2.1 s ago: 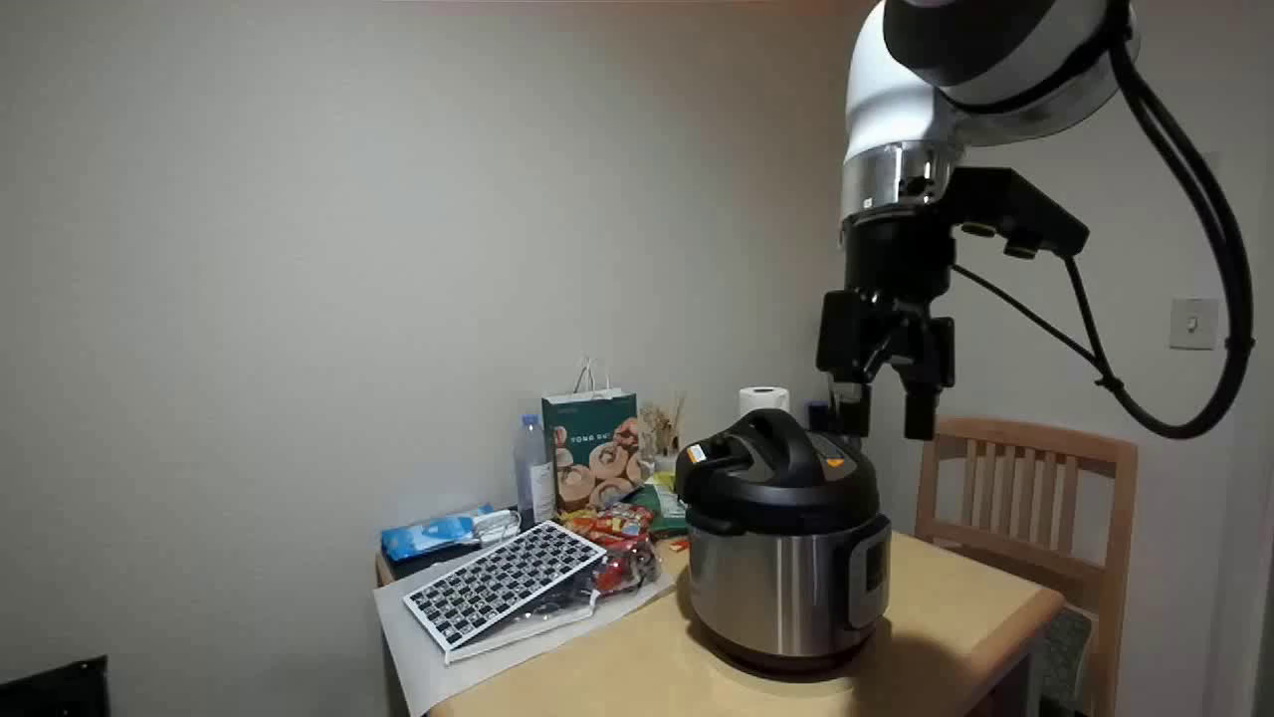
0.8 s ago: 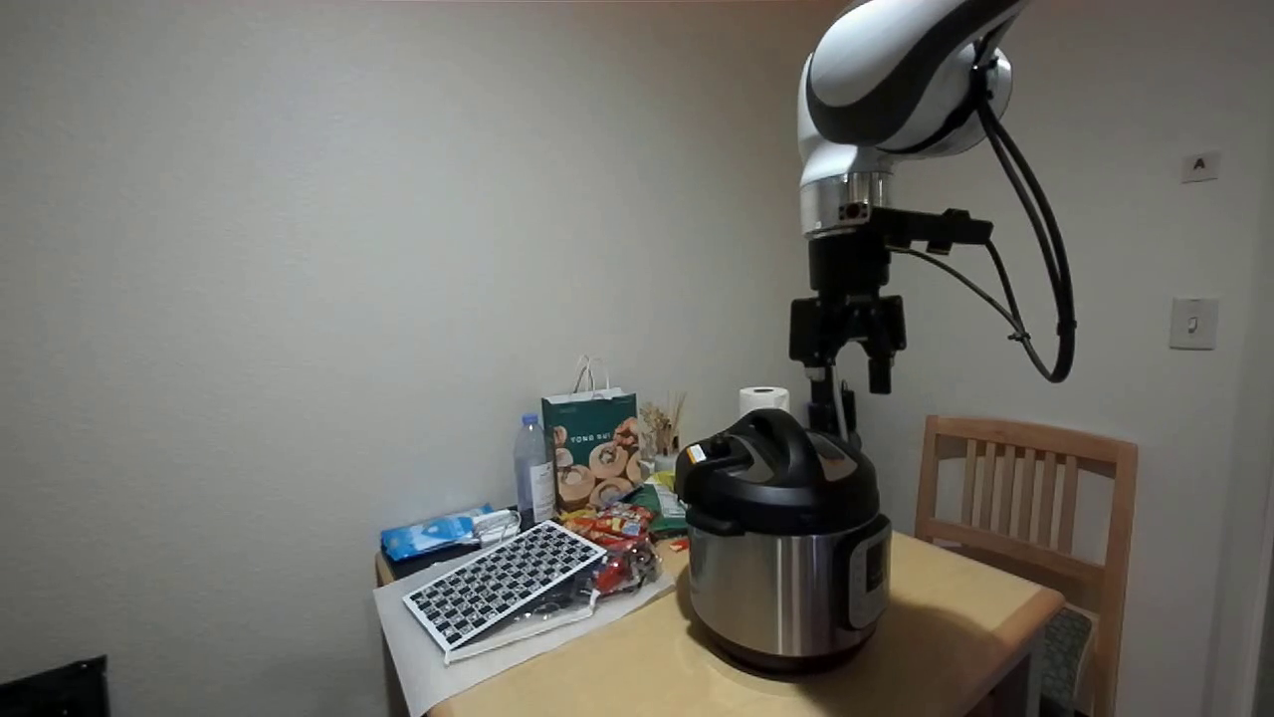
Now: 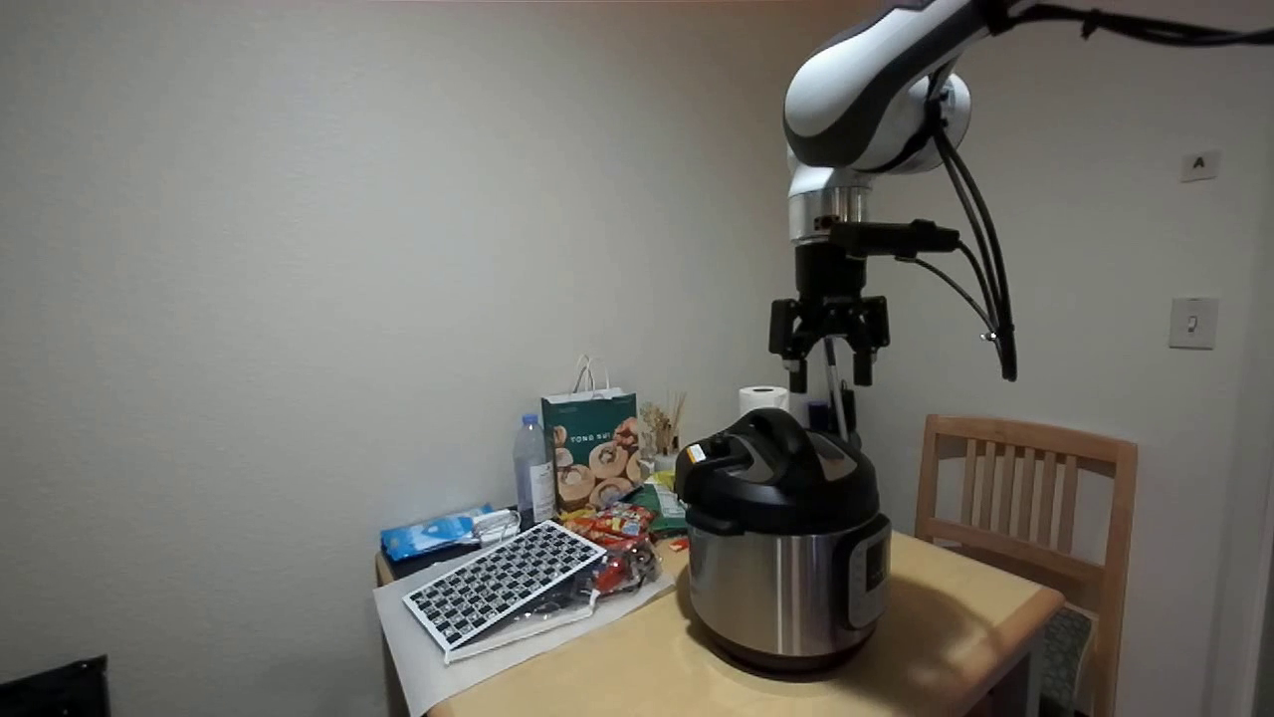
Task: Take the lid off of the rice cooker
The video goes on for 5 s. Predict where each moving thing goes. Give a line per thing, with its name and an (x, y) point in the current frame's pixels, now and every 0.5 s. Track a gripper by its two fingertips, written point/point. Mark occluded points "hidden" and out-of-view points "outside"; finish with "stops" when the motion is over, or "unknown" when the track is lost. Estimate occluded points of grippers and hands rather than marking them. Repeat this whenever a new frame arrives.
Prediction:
gripper: (862, 387)/(803, 394) (837, 388)/(779, 395) (832, 388)/(774, 395) (817, 398)/(762, 406) (811, 426)/(759, 435) (798, 442)/(769, 448) (796, 435)/(774, 439) (796, 411)/(775, 414) (799, 423)/(777, 426) (794, 435)/(773, 439) (799, 433)/(761, 440)

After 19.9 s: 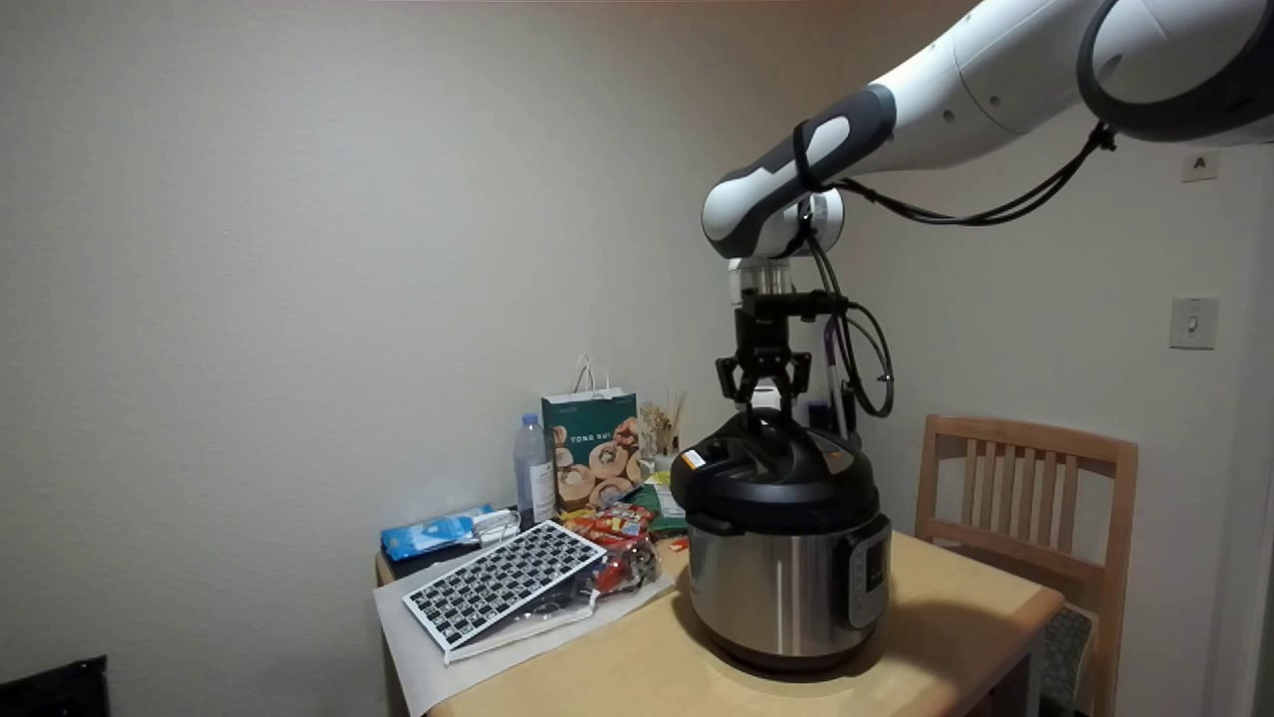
gripper: (787, 424)/(750, 428) (780, 428)/(759, 431) (779, 429)/(758, 431) (779, 429)/(758, 431) (779, 429)/(758, 431) (783, 426)/(740, 430) (779, 431)/(739, 434) (771, 440)/(757, 440) (759, 445)/(759, 445) (745, 446)/(745, 446) (732, 448)/(732, 448)

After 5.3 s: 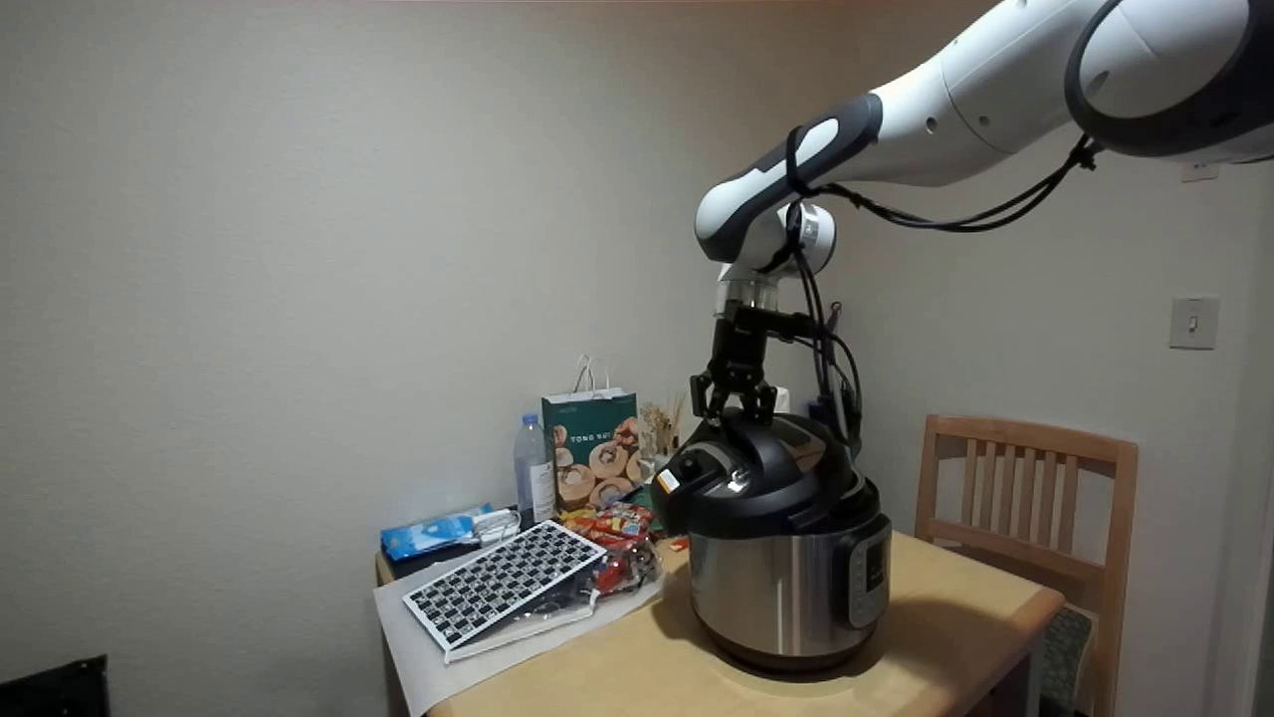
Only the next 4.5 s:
black cooker lid: (754, 476) (759, 454) (761, 435) (750, 443) (730, 448) (702, 467) (674, 498) (647, 532) (619, 566) (605, 594)
gripper: (728, 447)/(728, 447) (729, 413)/(729, 413) (732, 401)/(732, 401) (731, 412)/(731, 412) (702, 416)/(702, 416) (671, 436)/(671, 436) (649, 467)/(649, 467) (649, 495)/(649, 495) (592, 539)/(592, 539) (577, 567)/(577, 567)

